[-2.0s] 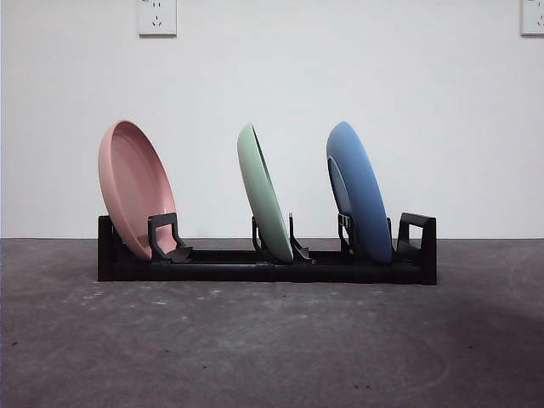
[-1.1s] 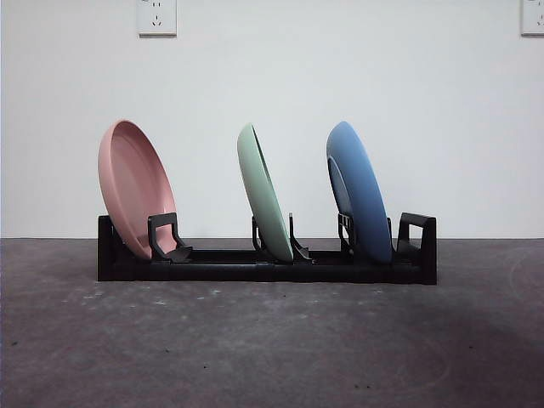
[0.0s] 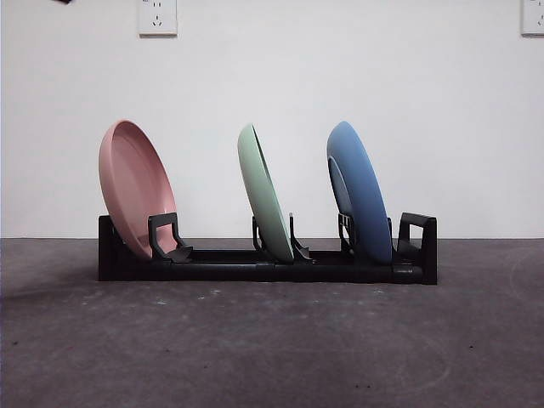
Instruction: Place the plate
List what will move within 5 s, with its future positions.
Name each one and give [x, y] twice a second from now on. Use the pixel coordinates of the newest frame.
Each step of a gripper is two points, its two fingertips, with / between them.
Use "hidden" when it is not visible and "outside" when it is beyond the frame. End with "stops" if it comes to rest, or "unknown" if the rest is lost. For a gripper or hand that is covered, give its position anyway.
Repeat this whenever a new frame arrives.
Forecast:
blue plate: [360, 192] [360, 192] [360, 192] [360, 192] [360, 192] [360, 192] [360, 192] [356, 189] [375, 104] [411, 47] [393, 96]
right gripper: outside outside outside outside [363, 14]/[412, 79] [336, 72]/[376, 120] [333, 119]/[350, 133] [332, 123]/[341, 127] [349, 34]/[356, 35] outside outside

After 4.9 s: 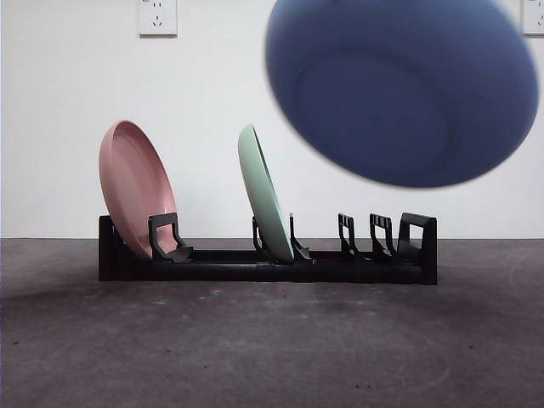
blue plate: [401, 76] [336, 235] [326, 307] [319, 335] stops
left gripper: outside outside outside outside outside [23, 43]/[104, 29] [77, 63]/[142, 85] [106, 109]/[157, 144] [111, 120]/[142, 146] [116, 125]/[128, 137] [116, 122]/[123, 132]
right gripper: outside [253, 221]/[267, 210] [230, 322]/[245, 304] [153, 233]/[250, 237] outside outside outside outside outside outside outside

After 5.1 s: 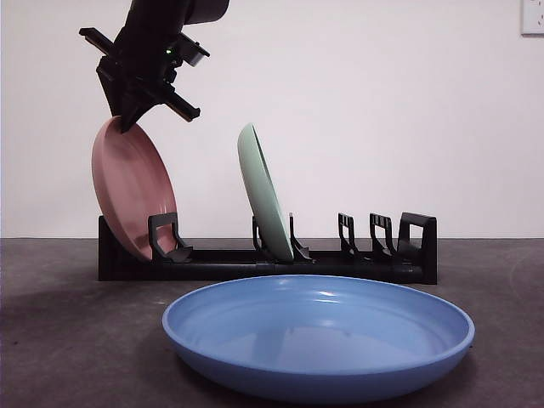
pink plate: [134, 189] [132, 184] [129, 133] [150, 56] [189, 7] [213, 11] [243, 73] [278, 189] [329, 279] [325, 305] [315, 320]
left gripper: [116, 122]/[122, 132] [115, 117]/[122, 127] [105, 65]/[113, 76] [99, 10]/[106, 20] outside outside [129, 51]/[145, 46] [174, 163]/[189, 161] [209, 245]/[225, 246] [207, 267]/[231, 265] [195, 235]/[249, 213]

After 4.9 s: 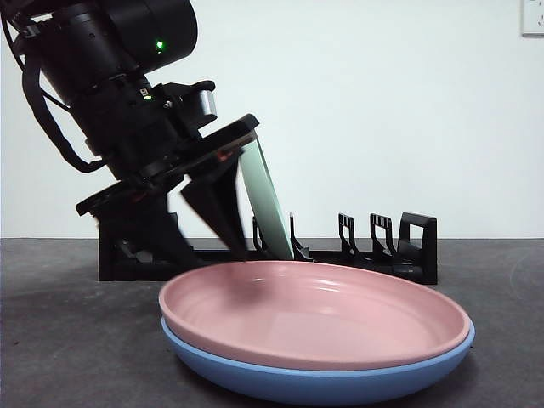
green plate: [264, 193] [264, 193] [264, 193] [264, 193] [264, 193] [264, 193] [264, 193] [264, 193] [264, 193] [264, 190] [269, 107]
left gripper: [201, 270]/[246, 258] [176, 148]/[253, 101] [107, 13]/[174, 0] outside outside outside outside outside outside outside outside
right gripper: outside outside outside outside outside [310, 0]/[349, 17] [247, 44]/[290, 86] [222, 91]/[265, 134] [228, 124]/[253, 145] [237, 133]/[246, 136] [245, 43]/[252, 45]

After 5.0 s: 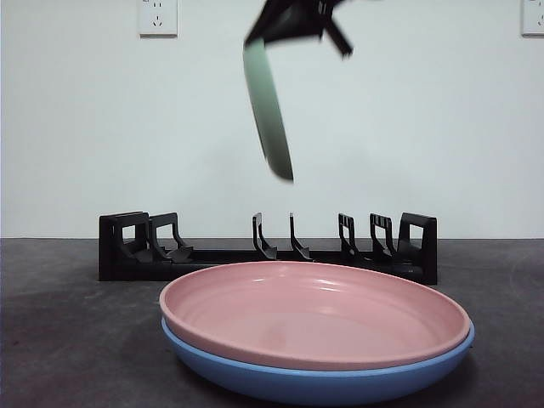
green plate: [268, 109] [295, 60] [316, 72] [335, 136] [337, 253] [317, 309] stops
right gripper: [245, 43]/[252, 45] outside outside [244, 96]/[258, 85] [236, 247]/[251, 232] [176, 285]/[261, 249] [243, 0]/[364, 24] outside outside outside outside

